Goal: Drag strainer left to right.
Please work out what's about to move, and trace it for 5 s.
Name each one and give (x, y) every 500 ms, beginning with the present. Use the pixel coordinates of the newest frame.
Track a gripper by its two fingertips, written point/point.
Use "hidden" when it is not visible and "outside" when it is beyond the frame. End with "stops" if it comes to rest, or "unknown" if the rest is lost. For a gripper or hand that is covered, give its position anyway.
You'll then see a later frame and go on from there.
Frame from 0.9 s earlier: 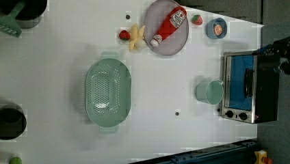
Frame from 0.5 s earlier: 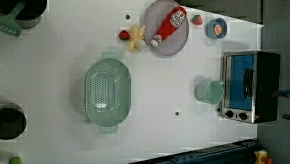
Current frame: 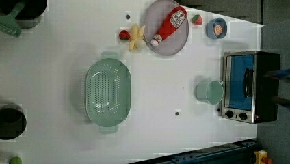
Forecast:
green oval strainer: (108, 92) (108, 92) (108, 92) (108, 92) (114, 93) (116, 93) (122, 91) (135, 89) (154, 86) (171, 87) (177, 85)
black two-finger gripper: (264, 75)/(271, 98) (166, 90)/(182, 112) (134, 89)/(144, 114) (119, 86)/(124, 110) (121, 82)/(124, 104) (116, 81)/(120, 102) (125, 81)/(127, 102) (139, 80)/(140, 101) (158, 76)/(159, 95) (173, 78)/(175, 97) (178, 76)/(180, 94)

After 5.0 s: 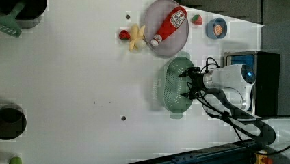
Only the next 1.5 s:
black two-finger gripper: (179, 76)/(180, 94) (197, 66)/(203, 85) (216, 55)/(226, 75) (226, 49)/(238, 69)

